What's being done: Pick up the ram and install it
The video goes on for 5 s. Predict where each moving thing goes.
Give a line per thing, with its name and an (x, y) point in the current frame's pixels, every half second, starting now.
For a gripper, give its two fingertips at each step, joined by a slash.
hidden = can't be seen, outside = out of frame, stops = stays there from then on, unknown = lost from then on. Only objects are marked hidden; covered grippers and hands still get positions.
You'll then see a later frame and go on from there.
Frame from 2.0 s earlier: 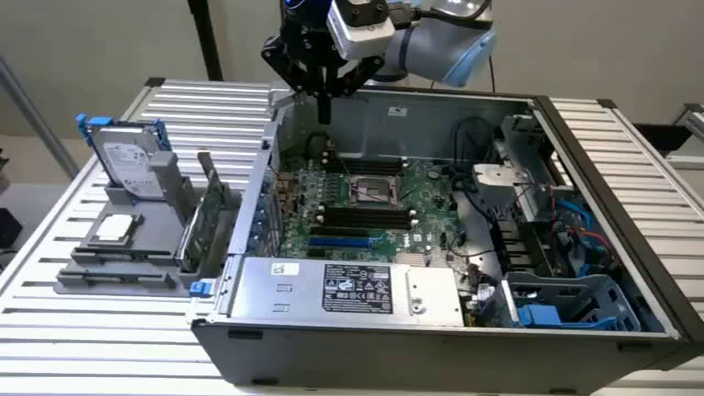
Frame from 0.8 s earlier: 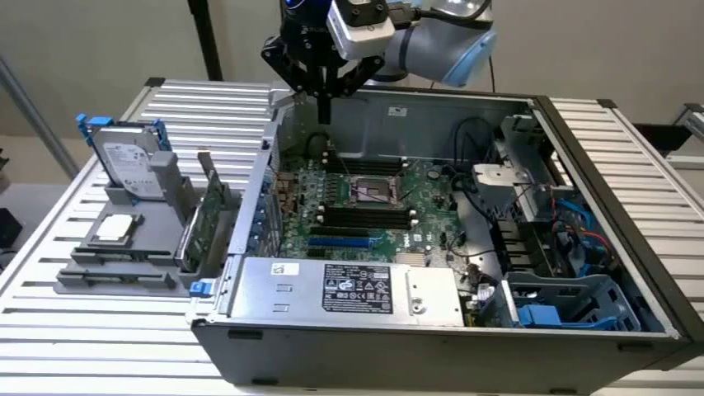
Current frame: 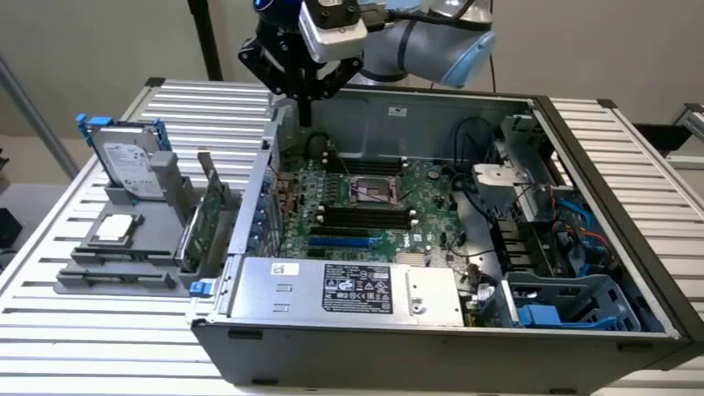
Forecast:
gripper: (307, 122)/(307, 122) (287, 125)/(287, 125) (267, 127)/(267, 127) (246, 130)/(246, 130) (225, 133)/(225, 133) (204, 136)/(204, 136) (182, 139)/(182, 139) (159, 142)/(159, 142) (137, 146)/(137, 146) (115, 151)/(115, 151) (94, 155)/(94, 155)

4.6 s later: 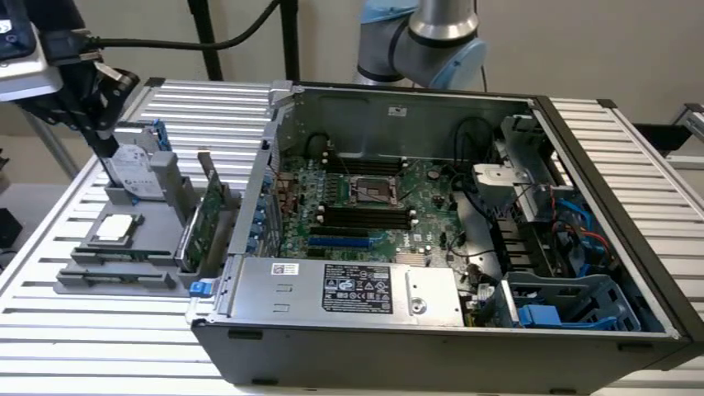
gripper: (111, 152)/(111, 152) (90, 156)/(90, 156) (71, 162)/(71, 162) (58, 165)/(58, 165) stops

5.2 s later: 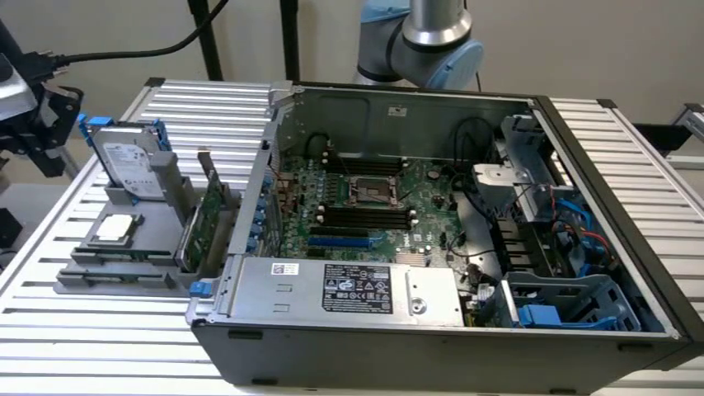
gripper: (58, 171)/(58, 171) (57, 172)/(57, 172) (57, 173)/(57, 173) (57, 174)/(57, 174) (56, 176)/(56, 176) (57, 177)/(57, 177) (57, 180)/(57, 180) (58, 182)/(58, 182) (59, 184)/(59, 184) (60, 187)/(60, 187) (61, 190)/(61, 190)

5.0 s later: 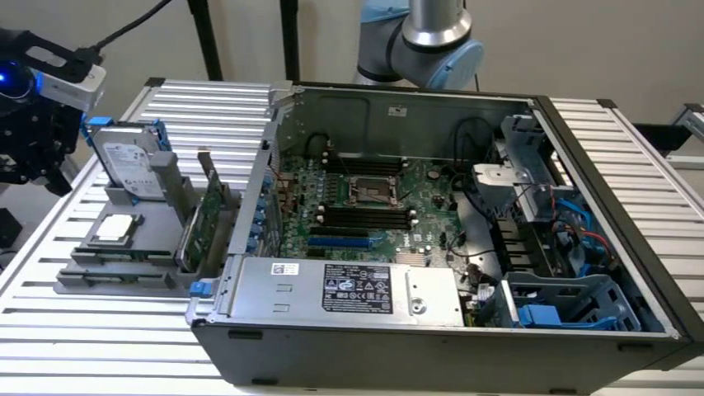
gripper: (61, 190)/(61, 190) (62, 193)/(62, 193) (64, 197)/(64, 197) (65, 202)/(65, 202) (67, 206)/(67, 206) (70, 209)/(70, 209) (75, 213)/(75, 213) (80, 217)/(80, 217) (85, 221)/(85, 221) (89, 229)/(89, 229) (93, 235)/(92, 237)

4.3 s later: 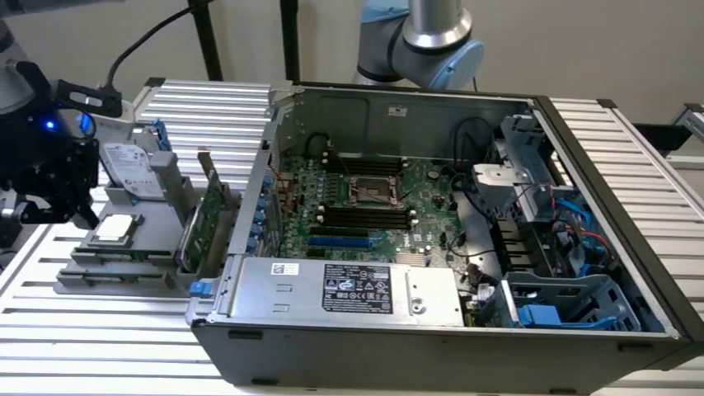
gripper: (88, 225)/(88, 225) (92, 233)/(92, 233) (108, 209)/(71, 265) (110, 216)/(75, 273) (113, 223)/(80, 280) (116, 227)/(85, 284) (119, 231)/(89, 288) (121, 236)/(92, 292) (124, 240)/(95, 296) (125, 243)/(97, 299) (126, 244)/(99, 300)

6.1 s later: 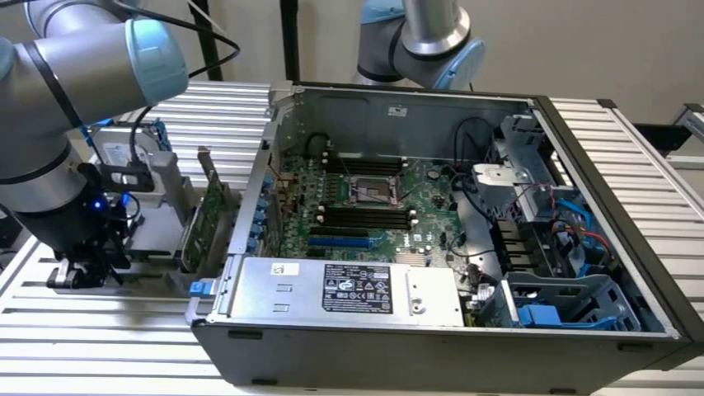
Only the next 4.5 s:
gripper: (125, 245)/(99, 301) (126, 246)/(99, 301) (127, 246)/(101, 302) (118, 277)/(118, 277) (118, 277)/(118, 277) (118, 277)/(118, 277) (118, 277)/(118, 277) (118, 277)/(118, 277) (117, 277)/(117, 277) (114, 273)/(114, 273)

